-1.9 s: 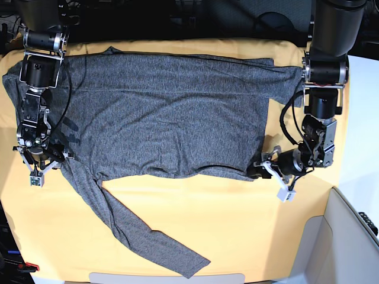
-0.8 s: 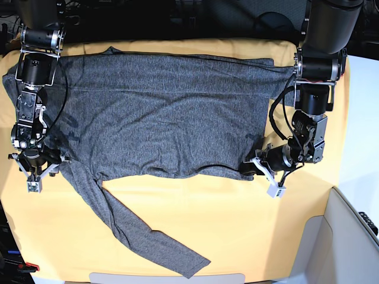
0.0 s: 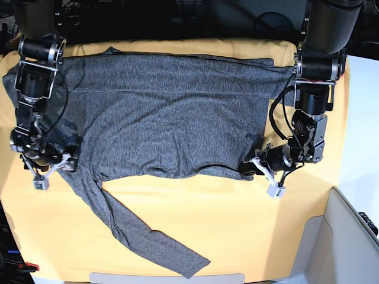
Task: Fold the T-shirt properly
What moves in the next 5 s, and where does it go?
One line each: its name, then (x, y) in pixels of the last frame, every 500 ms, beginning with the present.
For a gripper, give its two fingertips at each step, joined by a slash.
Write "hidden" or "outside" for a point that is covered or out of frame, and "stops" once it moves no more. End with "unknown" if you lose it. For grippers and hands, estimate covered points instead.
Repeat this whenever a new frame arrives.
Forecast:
gray long-sleeved T-shirt: (149, 122) (149, 122) (149, 122) (149, 122) (149, 120) (148, 113) (146, 107) (145, 102) stops
robot's left gripper: (240, 170)/(240, 170) (240, 168)/(240, 168) (240, 168)/(240, 168) (245, 164)/(244, 164) (251, 161)/(250, 161) (267, 153)/(266, 153) (268, 131)/(267, 131) (268, 120)/(268, 120) (275, 114)/(267, 110) (277, 118)/(269, 114) (278, 117)/(268, 112)
robot's right gripper: (76, 166)/(52, 165) (69, 166)/(46, 163) (66, 166)/(63, 166) (63, 159)/(62, 159) (61, 156)/(60, 156) (44, 138)/(43, 138) (46, 126)/(45, 126) (47, 121)/(46, 121) (52, 119)/(39, 120) (48, 138)/(35, 140) (47, 143)/(33, 144)

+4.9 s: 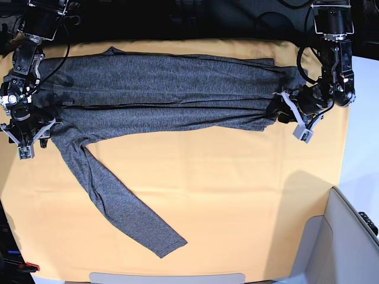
robot's left gripper: (277, 117)/(268, 113) (278, 117)/(268, 110) (283, 136)/(273, 128) (286, 138)/(275, 130) (285, 136)/(275, 129) (286, 134)/(275, 127) stops
robot's right gripper: (47, 143)/(33, 144) (51, 144)/(37, 145) (57, 161)/(43, 161) (73, 172)/(61, 170) (86, 173)/(74, 172) (85, 173)/(74, 171) (81, 175)/(70, 171) (87, 172)/(87, 172) (85, 159)/(85, 160) (109, 142)/(108, 142) (88, 174)/(72, 174)

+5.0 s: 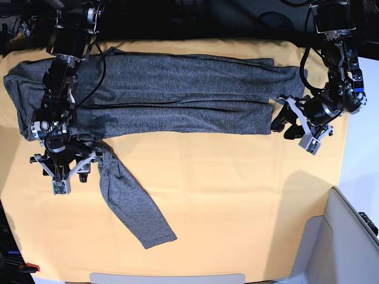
robot's left gripper: (283, 134)/(273, 127) (283, 134)/(273, 127) (283, 134)/(273, 127) (283, 134)/(273, 127) (280, 133)/(270, 126) (281, 133)/(270, 126) (281, 133)/(270, 126) (281, 133)/(270, 126) (279, 133)/(268, 126) (273, 131)/(262, 124) (273, 131)/(262, 124)
robot's right gripper: (88, 174)/(72, 174) (111, 173)/(99, 172) (121, 168)/(109, 167) (115, 168)/(114, 168) (132, 167)/(130, 167) (147, 128)/(146, 128) (162, 102)/(161, 102) (165, 95)/(149, 107) (161, 149)/(141, 151) (147, 182)/(132, 173) (145, 186)/(132, 175)

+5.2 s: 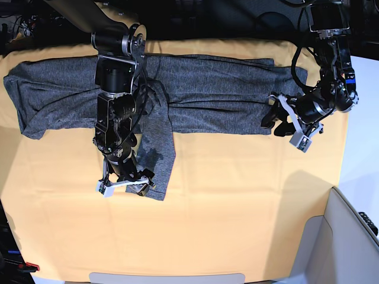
robot's left gripper: (273, 131)/(262, 124) (273, 131)/(262, 124) (273, 131)/(262, 124) (273, 131)/(262, 124) (283, 139)/(272, 133) (284, 139)/(273, 133) (285, 139)/(274, 133) (313, 129)/(302, 124) (308, 103)/(295, 98) (294, 105)/(283, 102) (285, 102)/(275, 99)
robot's right gripper: (148, 187)/(135, 176) (144, 177)/(143, 177) (180, 171)/(180, 171) (245, 128)/(245, 128) (260, 103)/(260, 104) (264, 98)/(264, 99) (268, 90)/(252, 101) (244, 146)/(224, 154) (161, 146)/(142, 145) (146, 133)/(128, 132) (143, 133)/(125, 131)

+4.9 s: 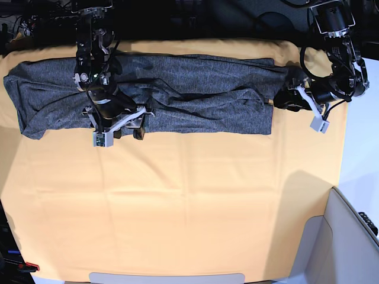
gray long-sleeved T-shirt: (146, 94) (144, 94) (142, 94) (142, 94) (141, 94) (140, 94) (124, 94) (104, 94) (97, 94) (94, 94) (92, 94)
robot's left gripper: (286, 105)/(276, 101) (279, 102)/(268, 97) (264, 100)/(254, 96) (266, 100)/(256, 96) (257, 99)/(248, 95) (250, 95)/(249, 94) (217, 103)/(216, 101) (161, 105)/(159, 103) (135, 102)/(134, 100) (120, 111)/(119, 109) (108, 100)/(107, 98)
robot's right gripper: (145, 133)/(127, 132) (143, 133)/(124, 132) (143, 133)/(124, 132) (143, 131)/(124, 130) (143, 132)/(124, 131) (119, 138)/(101, 134) (60, 126)/(46, 117) (59, 117)/(44, 107) (60, 113)/(46, 104) (62, 111)/(48, 101) (62, 110)/(49, 101)

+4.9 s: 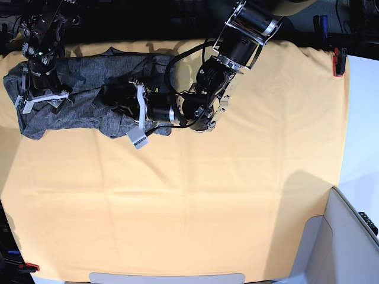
robot's left gripper: (108, 101)/(107, 100) (106, 110)/(105, 109) (108, 114)/(107, 112) (111, 121)/(104, 114) (162, 132)/(162, 131) (154, 105)/(153, 105) (152, 106)/(152, 105) (125, 88)/(125, 88) (110, 91)/(110, 91) (140, 107)/(140, 106) (138, 94)/(138, 93)

